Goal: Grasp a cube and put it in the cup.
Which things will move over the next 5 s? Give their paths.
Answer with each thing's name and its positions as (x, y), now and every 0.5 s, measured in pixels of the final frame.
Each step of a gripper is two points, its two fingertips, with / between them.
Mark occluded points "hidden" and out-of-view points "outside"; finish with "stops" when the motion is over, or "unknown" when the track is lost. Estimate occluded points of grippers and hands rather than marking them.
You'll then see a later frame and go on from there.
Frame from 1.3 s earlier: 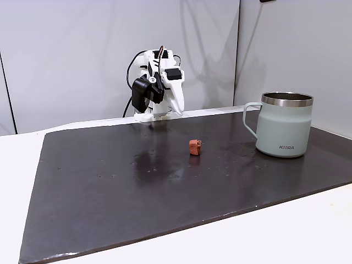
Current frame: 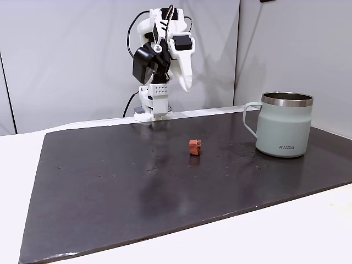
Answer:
small red-brown cube: (195, 147) (195, 147) (195, 147) (195, 147) (195, 147) (195, 147) (195, 147) (197, 135) (200, 96) (225, 67) (270, 70)
white robot gripper: (189, 89)/(188, 91) (192, 106)/(191, 105) (195, 121)/(194, 119) (188, 125)/(194, 122) (188, 143)/(194, 137) (188, 159)/(194, 150) (191, 158)/(195, 151) (195, 143)/(197, 139) (200, 101)/(200, 99) (229, 69)/(223, 71) (278, 72)/(266, 77)

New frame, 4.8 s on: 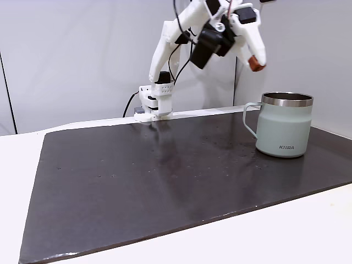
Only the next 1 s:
small red-brown cube: (256, 63) (286, 79) hidden
white robot gripper: (263, 64)/(251, 69) (295, 80)/(282, 86) (305, 75)/(285, 88)

